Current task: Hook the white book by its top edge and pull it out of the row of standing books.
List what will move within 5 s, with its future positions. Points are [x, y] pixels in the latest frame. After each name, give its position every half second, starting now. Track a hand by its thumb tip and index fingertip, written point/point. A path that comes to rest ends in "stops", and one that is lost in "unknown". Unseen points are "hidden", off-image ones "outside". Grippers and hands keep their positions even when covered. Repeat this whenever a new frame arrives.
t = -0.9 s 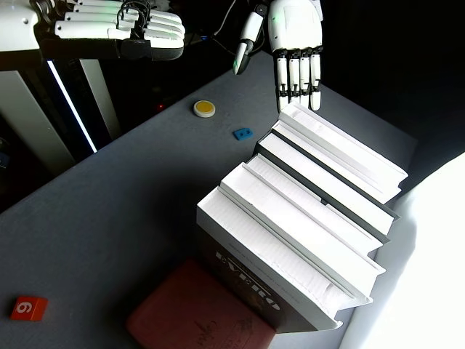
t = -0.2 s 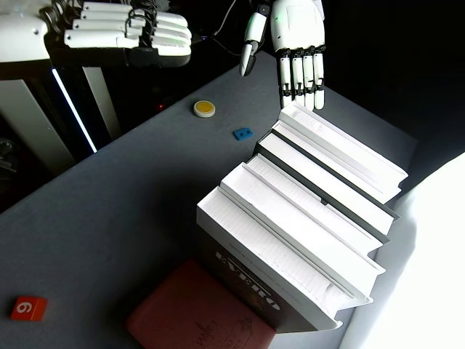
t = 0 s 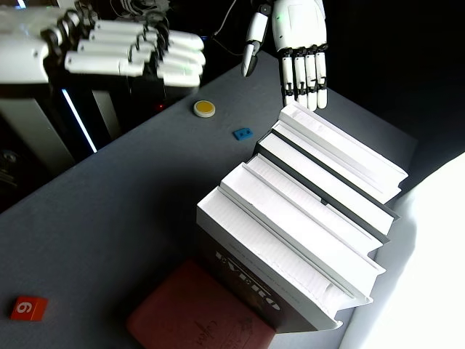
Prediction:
white hardcover book: [285, 254] [285, 254] [285, 254] [285, 254] [284, 254] [275, 244] [262, 230] [244, 213] [227, 197] [217, 189] [212, 191]
left robot hand: [144, 61]/[203, 43] [166, 96]/[235, 84] [178, 144]/[252, 151] [191, 154]/[265, 161] [193, 161]/[265, 168] [179, 155]/[248, 159] [161, 141]/[227, 142] [140, 130]/[202, 131] [120, 120]/[177, 120] [107, 121]/[162, 125] [103, 134]/[153, 142]

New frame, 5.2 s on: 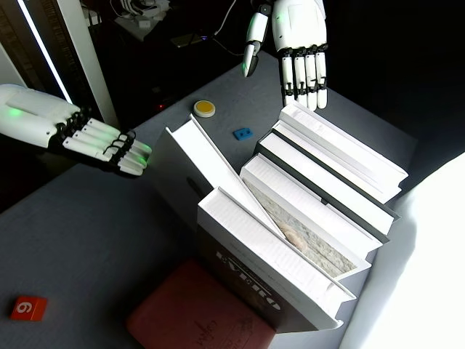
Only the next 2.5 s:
white hardcover book: [211, 193] [207, 199] [205, 204] [204, 209] stops
left robot hand: [103, 140]/[151, 151] [105, 152]/[150, 164] [100, 151]/[143, 164] [89, 143]/[133, 156] [85, 109]/[136, 111] [99, 76]/[152, 54]

